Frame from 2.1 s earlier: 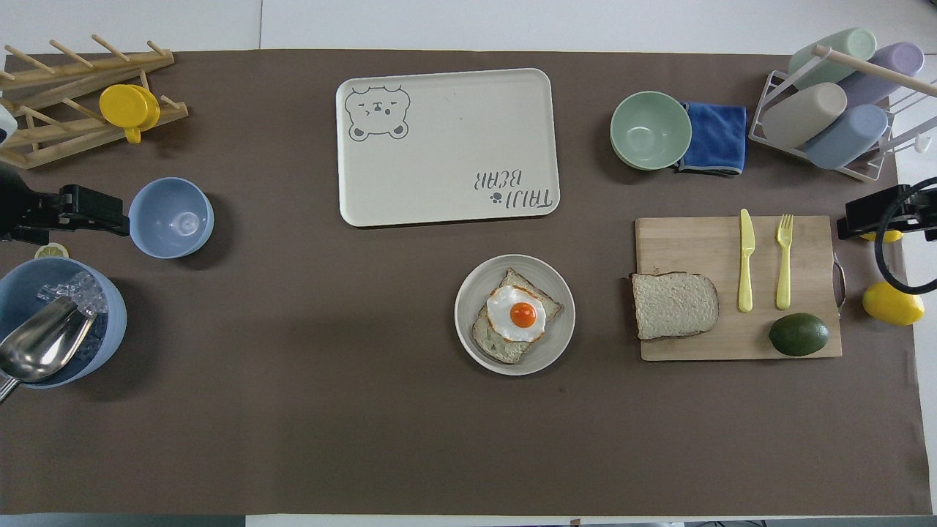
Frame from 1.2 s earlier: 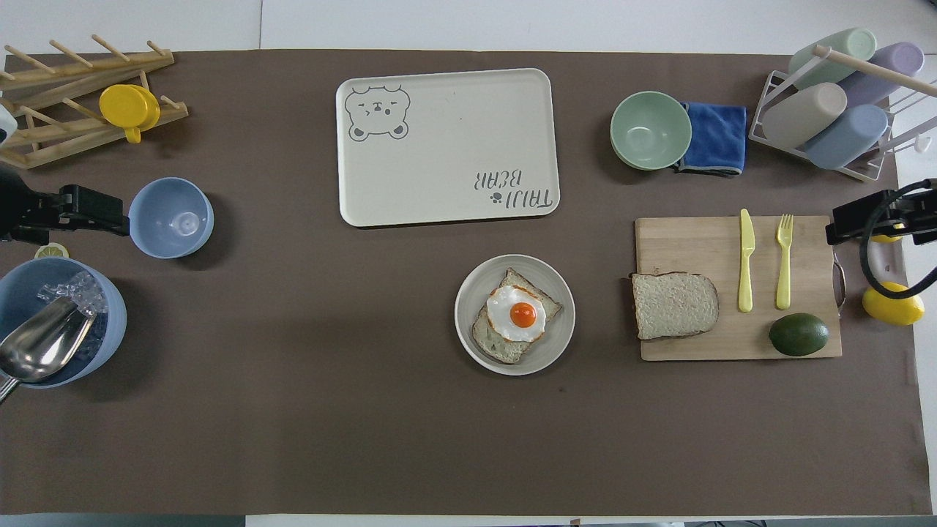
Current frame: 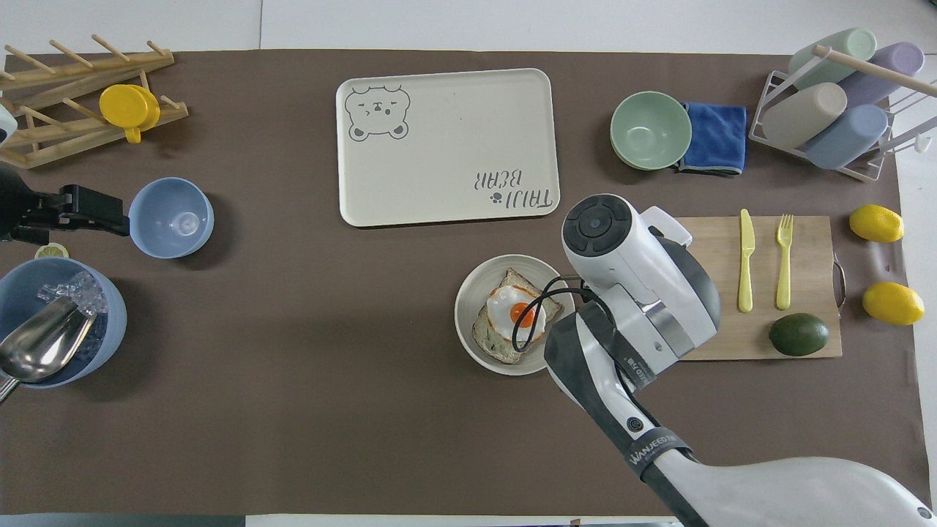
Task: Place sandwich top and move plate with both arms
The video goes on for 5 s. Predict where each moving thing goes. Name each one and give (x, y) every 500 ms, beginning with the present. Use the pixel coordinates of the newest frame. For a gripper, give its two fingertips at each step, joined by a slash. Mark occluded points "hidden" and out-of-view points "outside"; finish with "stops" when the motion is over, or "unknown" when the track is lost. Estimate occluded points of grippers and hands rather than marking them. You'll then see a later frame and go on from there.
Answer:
plain bread slice: hidden (675, 305) (675, 305) (675, 305) (675, 305) hidden hidden hidden hidden hidden (526, 306)
robot's left gripper: (118, 224)/(41, 234) (118, 224)/(41, 234) (118, 224)/(41, 234) (118, 224)/(41, 234) (118, 224)/(41, 234) (118, 224)/(41, 234) (118, 224)/(41, 234) (118, 224)/(41, 234) (118, 224)/(41, 234) (119, 226)/(42, 235) (147, 235)/(74, 245)
robot's right gripper: (666, 303)/(610, 303) (670, 310)/(619, 310) (671, 309)/(630, 310) (655, 308)/(646, 308) (650, 303)/(642, 304) (568, 301)/(562, 302) (524, 314)/(518, 314) (505, 313)/(498, 313) (509, 314)/(478, 310) (533, 294)/(477, 284) (670, 266)/(603, 259)

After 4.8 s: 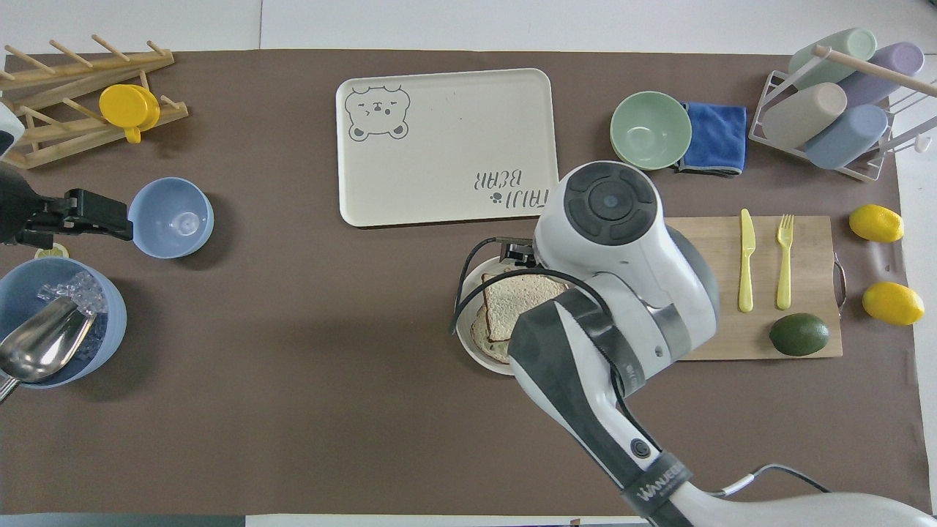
plain bread slice: (526, 306) (526, 306) (526, 306) (526, 306) (526, 306) (526, 306) (526, 306) (526, 306) (524, 304) (521, 296) (501, 254)
round white plate: (514, 315) (514, 315) (514, 315) (514, 315) (514, 315) (514, 315) (514, 315) (514, 315) (512, 313) (507, 306) (488, 266)
egg-topped bread slice: (514, 316) (514, 316) (514, 316) (514, 316) (514, 316) (514, 316) (514, 316) (514, 316) (512, 314) (507, 308) (488, 269)
robot's left gripper: (126, 231)/(50, 240) (223, 244)/(158, 252) (383, 257)/(328, 264) (449, 283)/(399, 287) (459, 291)/(409, 295) (466, 307)/(418, 310) (464, 310)/(424, 313) (468, 316)/(439, 319) (461, 319)/(458, 319) (460, 318)/(458, 319) (431, 276)/(429, 277)
robot's right gripper: (605, 266)/(544, 259) (782, 264)/(710, 257) (866, 246)/(791, 244) (895, 237)/(820, 235) (900, 222)/(825, 219) (903, 226)/(827, 223) (899, 230)/(823, 228) (894, 240)/(819, 238) stops

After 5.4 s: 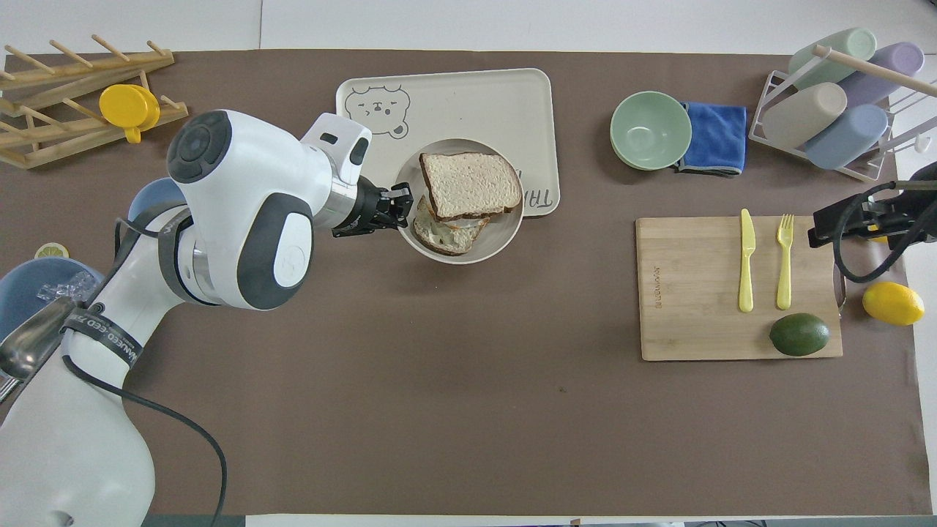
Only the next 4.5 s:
plain bread slice: (470, 184) (452, 134) (458, 119) (465, 131) (467, 148) stops
round white plate: (458, 201) (443, 151) (450, 136) (454, 146) (455, 161) stops
egg-topped bread slice: (460, 205) (444, 155) (450, 141) (454, 152) (455, 167) stops
fried egg: (463, 199) (446, 150) (452, 135) (457, 146) (458, 161) stops
robot's left gripper: (400, 215)/(397, 216) (389, 159)/(386, 161) (396, 148)/(394, 149) (403, 161)/(401, 162) (407, 171)/(395, 175) (402, 164)/(362, 177) (319, 154)/(271, 168) (188, 158)/(126, 173) (97, 205)/(20, 219) (126, 230)/(44, 237)

